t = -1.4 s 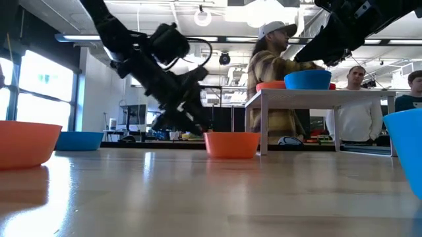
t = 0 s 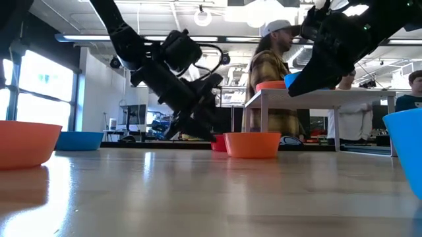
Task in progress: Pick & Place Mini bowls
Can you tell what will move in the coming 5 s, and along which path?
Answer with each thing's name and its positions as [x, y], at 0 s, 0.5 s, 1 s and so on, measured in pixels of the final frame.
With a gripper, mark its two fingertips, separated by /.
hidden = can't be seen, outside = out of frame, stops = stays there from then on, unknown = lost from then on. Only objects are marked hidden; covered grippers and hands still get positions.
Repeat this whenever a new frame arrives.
orange bowl: [253, 145] [246, 143] [239, 140] [232, 138] [245, 117] [247, 112] [249, 113] [250, 101] [243, 44] [253, 36] [271, 59]
robot's left gripper: [215, 140]/[224, 132] [221, 133]/[231, 124] [220, 145]/[225, 141] [211, 135]/[212, 135] [223, 116]/[223, 116] [227, 114]/[227, 114] [229, 112]/[230, 111] [213, 86]/[218, 82] [185, 74]/[187, 68] [178, 70]/[178, 70] [178, 71]/[178, 71]
robot's right gripper: [289, 91]/[289, 95] [286, 88]/[287, 92] [287, 88]/[287, 92] [283, 86]/[286, 92] [271, 62]/[268, 66] [278, 101]/[265, 93] [276, 115]/[276, 114] [278, 111]/[278, 111] [258, 41]/[258, 41] [249, 28]/[249, 28] [267, 57]/[267, 57]

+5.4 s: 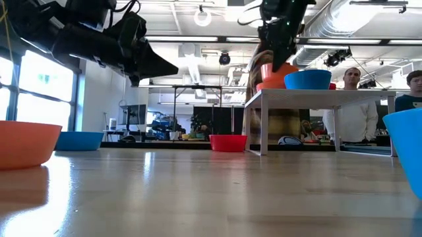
orange bowl: [280, 75] [278, 80] [276, 88] stops
robot's right gripper: [273, 72]/[273, 72] [272, 79]/[272, 79] [270, 78]/[272, 78] [251, 47]/[251, 48] [221, 15]/[221, 16] [281, 22]/[281, 22] outside outside outside outside [421, 120]/[421, 120]

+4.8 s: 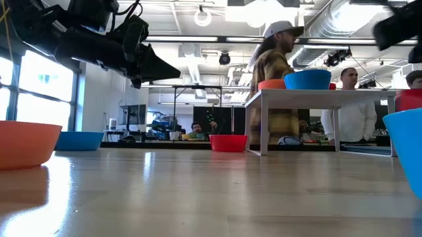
red bowl: [415, 105] [392, 125] [369, 145] [364, 149] [364, 149] [363, 141] [342, 89] [311, 36] [308, 48] [313, 67] [316, 77]
robot's right gripper: outside [396, 145]/[397, 145] [366, 109]/[369, 111] [342, 114]/[342, 116] [344, 136]/[346, 134] [359, 152]/[359, 152] [348, 80]/[348, 80] [299, 14]/[299, 14] [302, 45]/[302, 45] [309, 66]/[309, 66] [309, 78]/[309, 78]

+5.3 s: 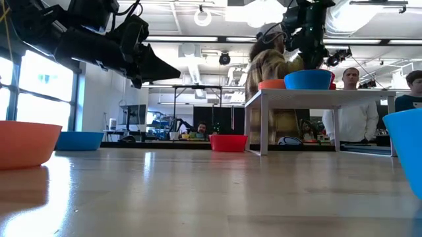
red bowl: [316, 79] [316, 83] [316, 87] stops
blue bowl: [77, 141] [77, 141] [77, 141] [77, 141] [77, 141] [77, 141] [77, 141] [77, 141] [77, 141] [103, 141] [128, 142]
robot's left gripper: [180, 74]/[180, 74] [180, 74]/[180, 74] [180, 74]/[180, 74] [179, 77]/[179, 77] [179, 77]/[179, 76] [179, 78]/[179, 78] [162, 94]/[162, 94] [116, 113]/[119, 112] [92, 130]/[100, 132] [109, 137]/[109, 137] [151, 132]/[151, 132]
robot's right gripper: [307, 79]/[308, 79] [307, 81]/[307, 81] [307, 81]/[309, 81] [291, 60]/[291, 60] [271, 44]/[271, 44] [269, 32]/[269, 32] [277, 21]/[277, 21] [282, 24]/[282, 24] stops

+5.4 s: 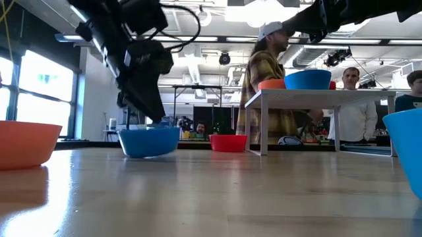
blue bowl: [149, 142] [152, 143] [156, 141] [164, 127] [185, 113] [203, 106] [207, 104] [206, 104] [220, 82] [234, 60] [264, 32]
robot's left gripper: [158, 122]/[161, 118] [137, 116]/[143, 112] [122, 136]/[129, 133] [141, 133]/[141, 133] [174, 114]/[175, 114] [194, 116]/[194, 116] [196, 116]/[196, 116] [197, 115]/[197, 114] [198, 85]/[201, 77] [169, 73]/[171, 69] [162, 68]/[162, 67]
robot's right gripper: [281, 25]/[281, 25] [282, 24]/[282, 24] [281, 24]/[281, 24] [283, 23]/[283, 23] [286, 48]/[285, 48] [262, 67]/[253, 67] [236, 93]/[227, 88] [234, 100]/[233, 99] [235, 101]/[235, 100] [245, 79]/[245, 79] [269, 23]/[269, 23]

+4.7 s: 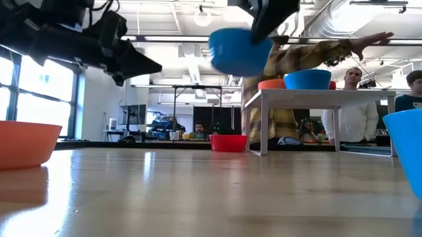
blue bowl: [240, 51] [280, 39] [305, 57] [307, 72] [307, 74] [307, 77] stops
robot's left gripper: [162, 69]/[162, 68] [162, 69]/[162, 68] [161, 70]/[161, 70] [161, 70]/[161, 70] [161, 70]/[161, 70] [161, 72]/[161, 71] [160, 74]/[160, 73] [155, 89]/[155, 89] [96, 102]/[87, 97] [22, 123]/[14, 119] [13, 140]/[11, 139]
robot's right gripper: [252, 47]/[252, 47] [282, 24]/[282, 24] [305, 59]/[305, 59] [303, 67]/[303, 68] [303, 67]/[303, 68] [300, 59]/[300, 59] [288, 38]/[288, 38] [284, 31]/[284, 31] [288, 35]/[288, 35] stops

